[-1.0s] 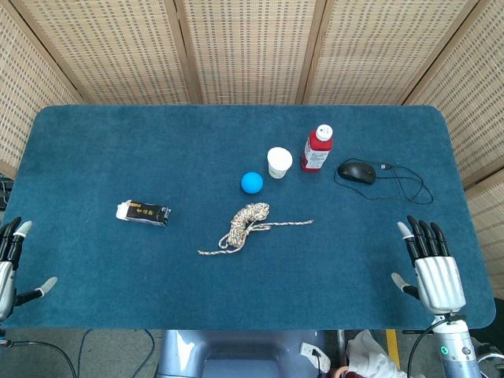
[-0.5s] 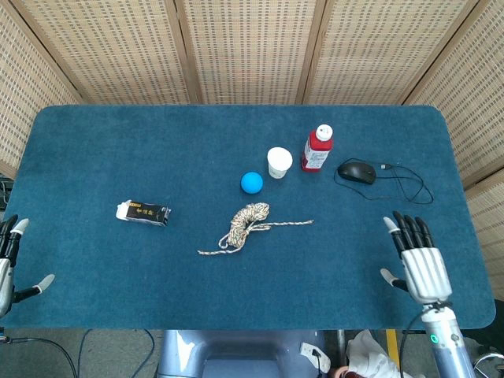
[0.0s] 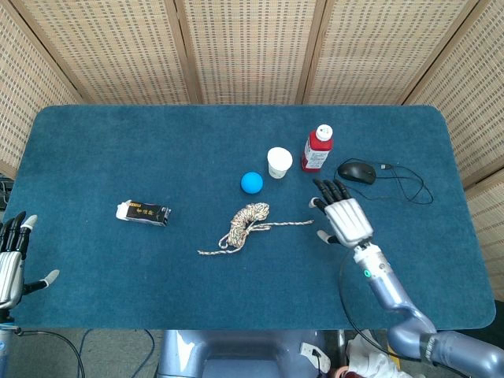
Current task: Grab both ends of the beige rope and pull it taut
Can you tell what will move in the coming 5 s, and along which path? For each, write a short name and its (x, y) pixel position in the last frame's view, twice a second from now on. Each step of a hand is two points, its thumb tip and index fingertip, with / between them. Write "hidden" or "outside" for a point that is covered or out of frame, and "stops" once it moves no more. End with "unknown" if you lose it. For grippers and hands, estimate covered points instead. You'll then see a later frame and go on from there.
left robot hand: (58, 272)/(35, 217) (57, 269)/(34, 215) (58, 269)/(35, 214) (59, 269)/(37, 214) (62, 269)/(43, 215) (100, 267)/(100, 224) (151, 261)/(157, 237) (183, 253)/(189, 238) (199, 255)/(204, 246) (203, 256)/(208, 249) (204, 254)/(207, 250)
right robot hand: (319, 232)/(311, 206) (302, 229)/(297, 213) (300, 228)/(297, 217) (301, 227)/(299, 220) stops

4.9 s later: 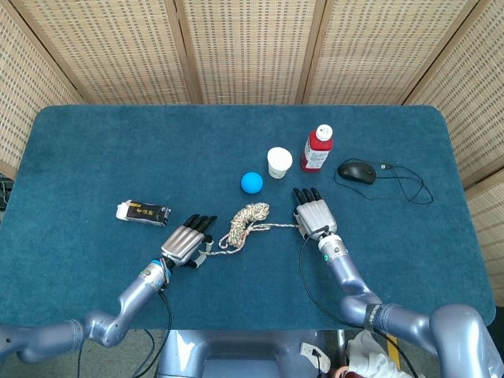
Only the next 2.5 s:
beige rope: (247, 226) (247, 225) (245, 219) (232, 204) (223, 196) (224, 208)
blue ball: (251, 183) (251, 183) (251, 182) (250, 178) (246, 169) (244, 161)
left robot hand: (205, 255)/(208, 251) (201, 250)/(203, 246) (176, 229)/(179, 224) (114, 189)/(116, 184) (73, 184)/(72, 169) (80, 201)/(72, 146)
right robot hand: (300, 228)/(299, 223) (301, 226)/(300, 221) (306, 220)/(305, 215) (324, 209)/(323, 204) (348, 209)/(346, 196) (346, 224)/(339, 176)

